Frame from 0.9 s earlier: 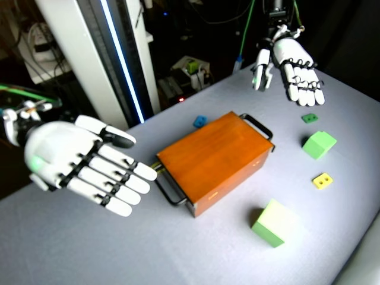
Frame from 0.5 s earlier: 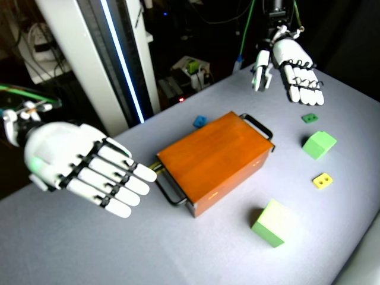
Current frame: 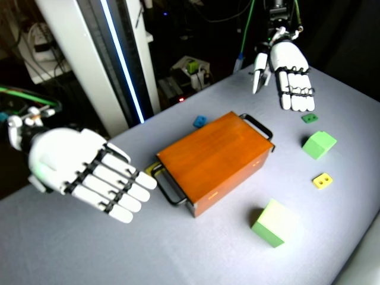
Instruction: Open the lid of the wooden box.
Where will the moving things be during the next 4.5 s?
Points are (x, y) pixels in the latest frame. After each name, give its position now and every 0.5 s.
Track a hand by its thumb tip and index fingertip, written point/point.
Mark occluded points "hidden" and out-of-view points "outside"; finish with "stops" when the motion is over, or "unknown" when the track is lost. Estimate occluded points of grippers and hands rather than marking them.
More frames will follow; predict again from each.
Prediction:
wooden box lid with black handles: (215, 158) (215, 158) (215, 158) (215, 158) (215, 158) (216, 156) (224, 153) (247, 169) (261, 207) (260, 206)
left white robot hand: (129, 161)/(154, 185) (127, 167)/(153, 193) (125, 172)/(151, 198) (131, 171)/(158, 197) (138, 171)/(164, 197) (141, 167)/(170, 192) (145, 155)/(176, 178) (152, 160)/(181, 185) (155, 167)/(184, 192) (154, 159)/(183, 178)
right white robot hand: (254, 92)/(286, 108) (250, 98)/(276, 117) (244, 103)/(266, 125) (240, 104)/(261, 125) (239, 106)/(258, 128) (237, 105)/(257, 126) (247, 97)/(271, 115) (259, 99)/(290, 112) (261, 101)/(299, 114) (262, 98)/(300, 104)

